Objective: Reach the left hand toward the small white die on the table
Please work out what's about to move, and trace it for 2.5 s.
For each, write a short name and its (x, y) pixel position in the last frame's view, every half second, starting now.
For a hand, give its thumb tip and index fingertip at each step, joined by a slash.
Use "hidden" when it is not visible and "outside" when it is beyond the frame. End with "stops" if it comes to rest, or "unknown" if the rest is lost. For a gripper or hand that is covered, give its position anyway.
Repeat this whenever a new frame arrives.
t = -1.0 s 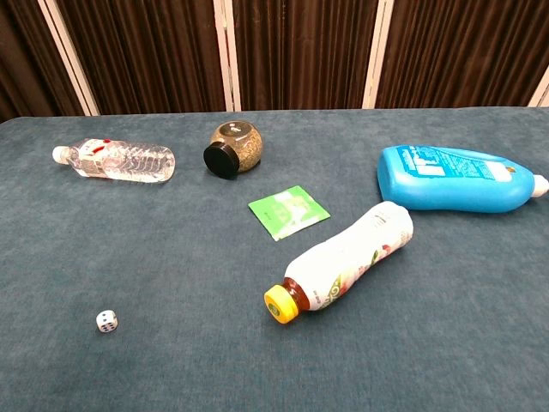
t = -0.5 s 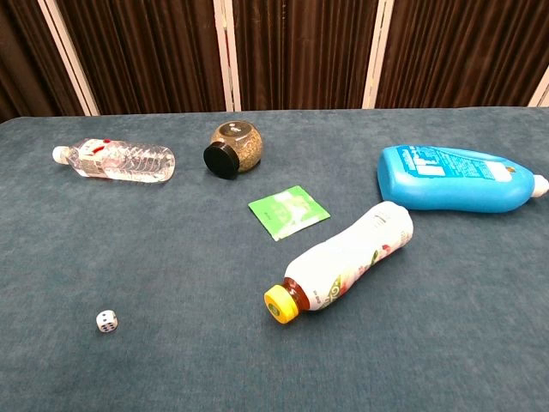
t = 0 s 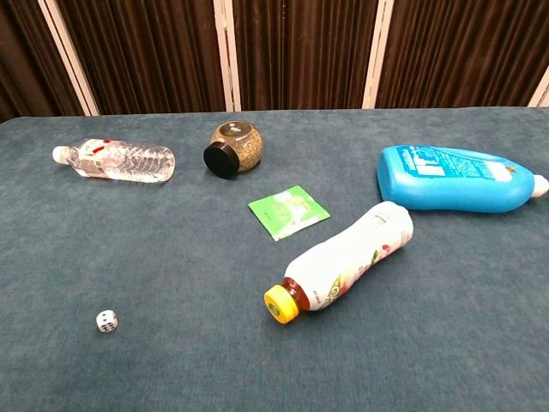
small white die: (106, 321) (106, 321) (106, 321) (106, 321) (103, 322) (92, 327)
left robot hand: outside outside (0, 381)/(97, 300) (0, 398)/(105, 310) (0, 409)/(104, 316) (0, 410)/(81, 325)

